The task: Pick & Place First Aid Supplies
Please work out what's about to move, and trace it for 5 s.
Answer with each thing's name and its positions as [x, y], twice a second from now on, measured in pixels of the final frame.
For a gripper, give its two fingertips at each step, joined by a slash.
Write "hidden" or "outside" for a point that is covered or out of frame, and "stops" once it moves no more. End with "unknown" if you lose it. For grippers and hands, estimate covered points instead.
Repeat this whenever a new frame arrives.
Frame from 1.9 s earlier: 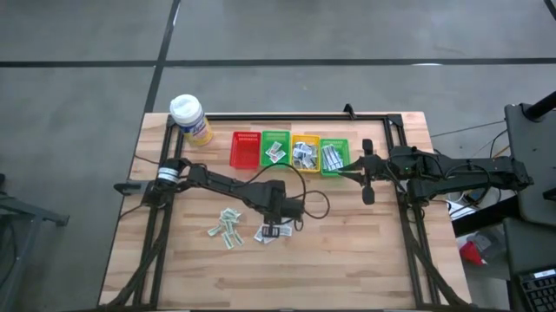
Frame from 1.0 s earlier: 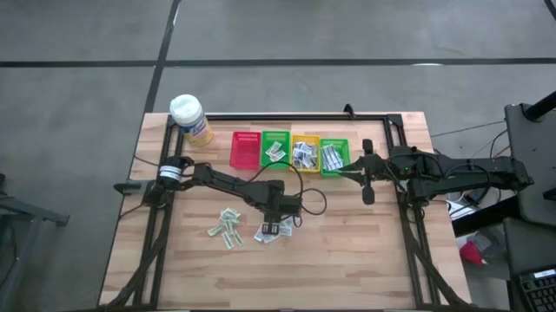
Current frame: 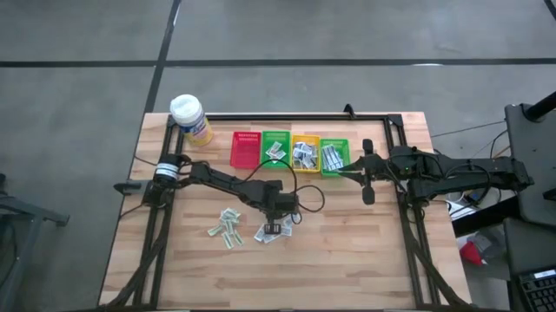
white sachet with blue print: [279, 220] hidden hidden hidden hidden hidden hidden hidden hidden [275, 152] hidden
robot's left gripper: [280, 208]/[280, 208] [285, 192]/[285, 192] [280, 145]/[280, 145] [273, 123]/[273, 123] [270, 112]/[270, 112] [279, 131]/[279, 131] [279, 142]/[279, 142] [278, 144]/[278, 144] [276, 145]/[278, 146] [275, 141]/[282, 144] [280, 134]/[287, 138]

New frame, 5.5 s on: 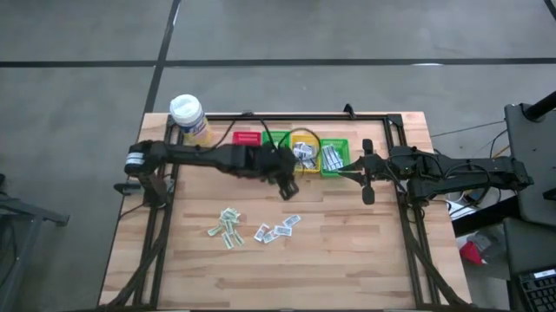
robot's left gripper: [287, 164]/[292, 172] [280, 190]/[284, 198] [271, 205]/[276, 213] [264, 217]/[268, 224] [263, 222]/[267, 230] [264, 221]/[268, 229] stops

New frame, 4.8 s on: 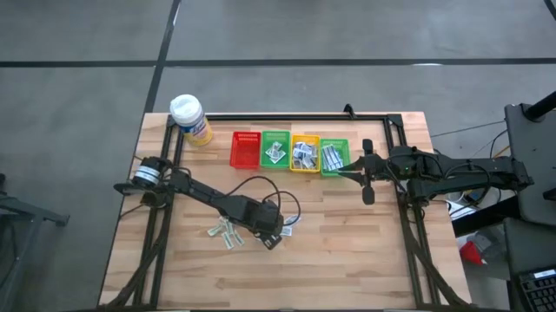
robot's left gripper: [267, 223]/[272, 230] [265, 223]/[270, 229] [265, 224]/[268, 227] [265, 222]/[266, 222] [266, 220]/[268, 223] [265, 209]/[268, 214] [268, 208]/[272, 213] [265, 219]/[268, 225] [268, 211]/[273, 221] [261, 201]/[264, 215] [270, 202]/[268, 216]

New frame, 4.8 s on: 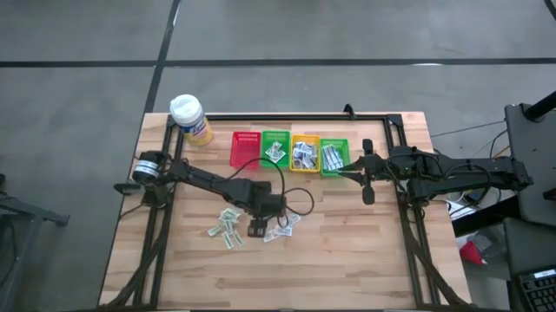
robot's left gripper: [268, 205]/[266, 219] [272, 202]/[269, 215] [272, 204]/[270, 216] [269, 208]/[268, 217] [269, 213]/[269, 215] [276, 205]/[276, 205] [289, 157]/[289, 157] [284, 126]/[285, 126] [279, 132]/[279, 132] [276, 142]/[276, 142] [274, 143]/[274, 143]

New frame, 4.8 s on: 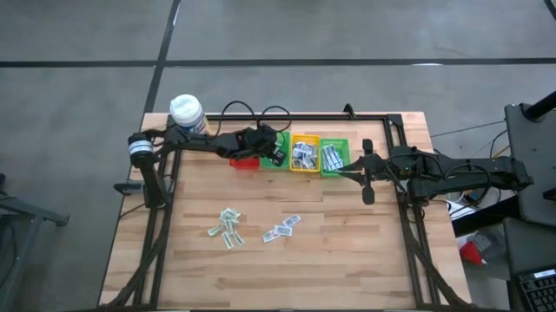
robot's left gripper: [275, 143]/[275, 143] [275, 145]/[275, 145] [276, 144]/[280, 147] [280, 134]/[285, 138] [279, 151]/[282, 156] [283, 198]/[283, 205] [294, 214]/[294, 221] stops

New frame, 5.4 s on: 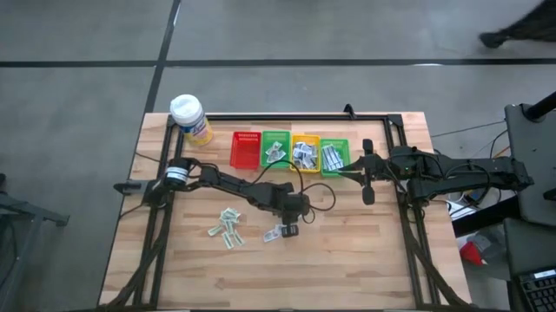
white sachet with blue print: hidden hidden hidden hidden [283, 178] [279, 149] [277, 131] hidden hidden hidden hidden
robot's left gripper: [295, 213]/[295, 217] [295, 213]/[295, 214] [301, 206]/[301, 206] [297, 198]/[297, 198] [284, 175]/[284, 175] [276, 134]/[276, 134] [271, 115]/[271, 115] [273, 131]/[273, 131] [271, 144]/[271, 144] [273, 146]/[273, 146] [273, 143]/[280, 147]

